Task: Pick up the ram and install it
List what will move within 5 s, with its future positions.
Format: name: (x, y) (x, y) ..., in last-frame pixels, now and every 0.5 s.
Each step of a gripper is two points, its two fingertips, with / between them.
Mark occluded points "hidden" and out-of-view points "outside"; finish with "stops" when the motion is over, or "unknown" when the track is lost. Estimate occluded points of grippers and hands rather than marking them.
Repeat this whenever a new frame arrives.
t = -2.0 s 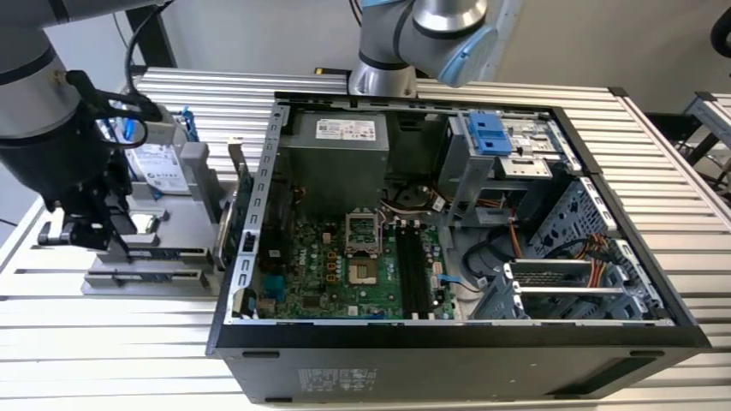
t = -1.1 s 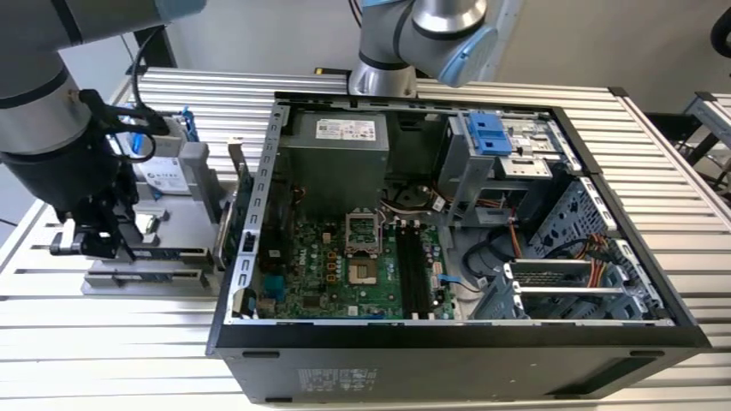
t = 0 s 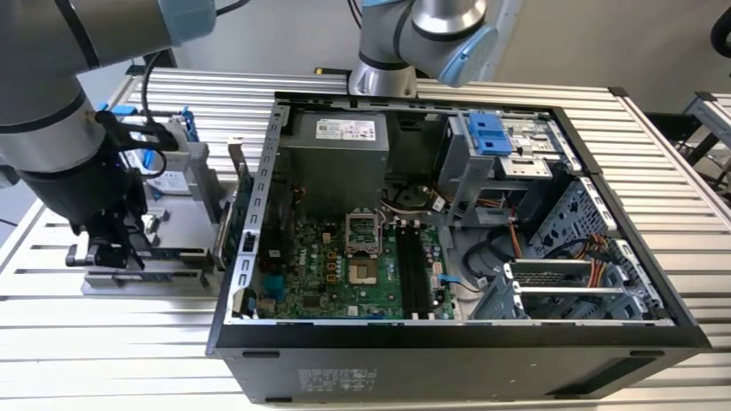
gripper: (144, 225)/(122, 284) (147, 229)/(125, 288) (148, 233)/(127, 292) (150, 237)/(129, 296) (151, 241)/(131, 300) stops

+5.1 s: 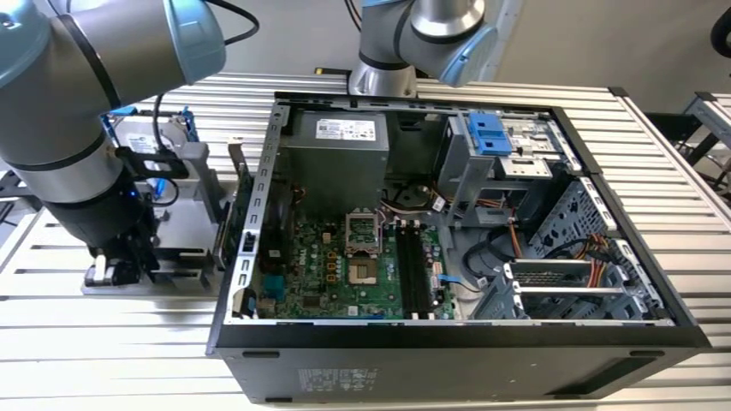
RAM stick: (144, 277) (144, 277) (145, 276) (140, 271) (134, 263) (128, 253) (121, 243) (112, 229) (102, 215) (91, 202) (80, 188)
gripper: (153, 243)/(134, 301) (153, 243)/(133, 301) (147, 276)/(147, 276) (146, 273)/(146, 273) (139, 264)/(139, 264) (132, 254)/(132, 254) (125, 243)/(125, 243) (114, 228)/(114, 228) (105, 215)/(105, 215) (96, 201)/(96, 201) (85, 186)/(85, 186)

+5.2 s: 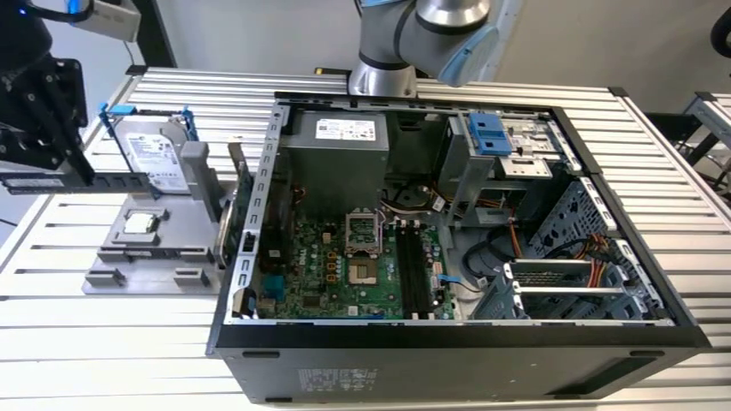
RAM stick: (75, 183) (71, 175) (71, 171) (79, 170) (100, 170) (122, 170) (145, 170) (155, 171) (175, 171) (196, 171) (218, 171)
gripper: (81, 180)/(81, 180) (73, 168)/(73, 168) (73, 167)/(73, 167) (82, 167)/(82, 167) (105, 167)/(105, 167) (129, 168)/(129, 168) (153, 168)/(153, 168) (165, 168)/(165, 168) (175, 168)/(175, 168) (200, 168)/(200, 168) (221, 168)/(221, 168)

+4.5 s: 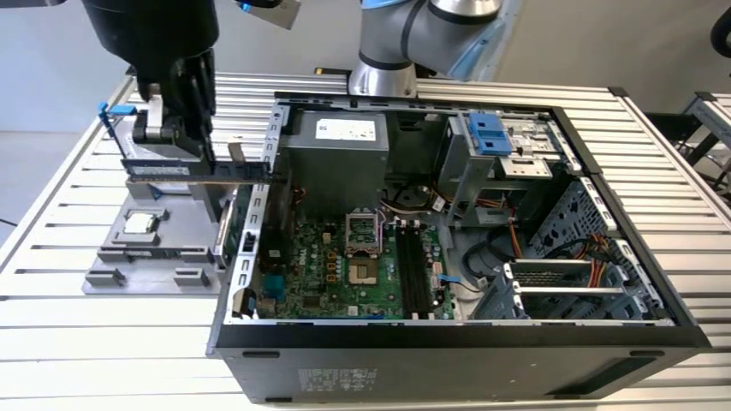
RAM stick: (196, 171) (218, 171) (241, 171) (265, 172) (290, 172) (314, 172) (336, 173) (360, 174) (383, 174) (407, 175) (425, 175)
gripper: (200, 168)/(200, 168) (221, 168)/(221, 168) (244, 169)/(244, 169) (262, 169)/(262, 169) (294, 170)/(294, 170) (318, 171)/(318, 171) (342, 171)/(342, 171) (365, 172)/(365, 172) (387, 172)/(387, 172) (410, 173)/(410, 173) (430, 173)/(430, 173)

